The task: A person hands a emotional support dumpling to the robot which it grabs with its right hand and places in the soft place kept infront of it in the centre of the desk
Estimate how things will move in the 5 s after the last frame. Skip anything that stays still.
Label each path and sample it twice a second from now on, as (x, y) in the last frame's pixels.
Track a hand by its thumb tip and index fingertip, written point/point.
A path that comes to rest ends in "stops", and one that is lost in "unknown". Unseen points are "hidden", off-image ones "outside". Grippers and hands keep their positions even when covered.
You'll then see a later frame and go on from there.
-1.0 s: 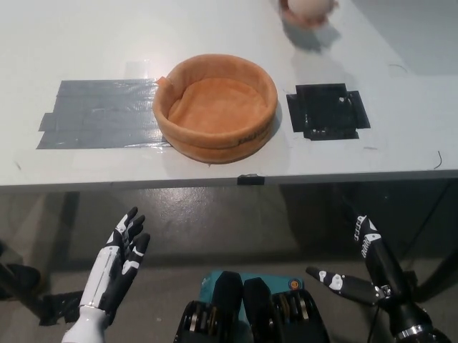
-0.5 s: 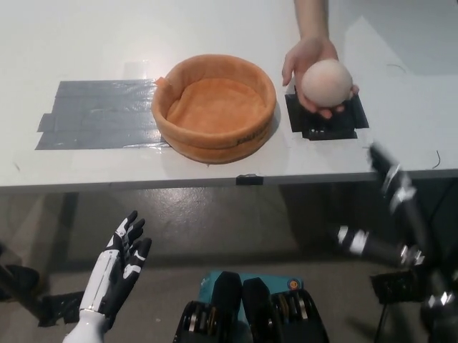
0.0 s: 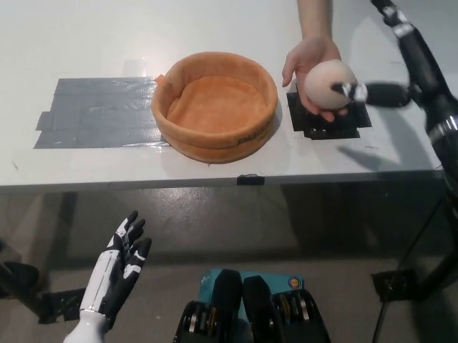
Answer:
pale pink plush dumpling: (331, 84) (331, 74) (330, 79) (333, 62) (343, 47) (332, 9) (248, 21) (224, 77) (237, 96) (243, 95) (244, 94)
left robot hand: (148, 239)/(135, 212) (147, 237)/(135, 209) (147, 234)/(135, 207) (147, 233)/(136, 205) (147, 232)/(136, 205) (147, 232)/(135, 204) (147, 229)/(136, 201) (146, 224)/(137, 196) (148, 222)/(137, 193) (150, 222)/(138, 192) (152, 214)/(140, 185)
right robot hand: (332, 87)/(369, 0) (313, 91)/(326, 15) (316, 114)/(327, 44) (319, 89)/(331, 36) (321, 57)/(350, 28) (311, 9)/(344, 4) (231, 40)/(257, 0) (213, 100)/(221, 46) (216, 113)/(217, 48) (224, 60)/(251, 9) (264, 113)/(293, 38)
human hand: (284, 85)/(316, 114) (286, 76)/(318, 106) (283, 74)/(314, 120) (292, 64)/(315, 111) (287, 42)/(306, 69) outside outside outside outside outside outside

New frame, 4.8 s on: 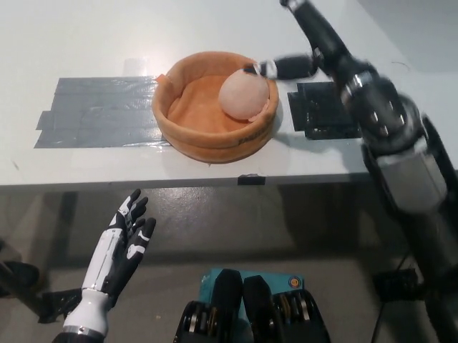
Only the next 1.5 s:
left robot hand: (152, 219)/(139, 189) (152, 206)/(142, 179) (154, 201)/(141, 171) (154, 225)/(141, 196)
right robot hand: (244, 69)/(270, 0) (295, 179)/(326, 95) (327, 224)/(364, 150) (311, 263)/(347, 194)

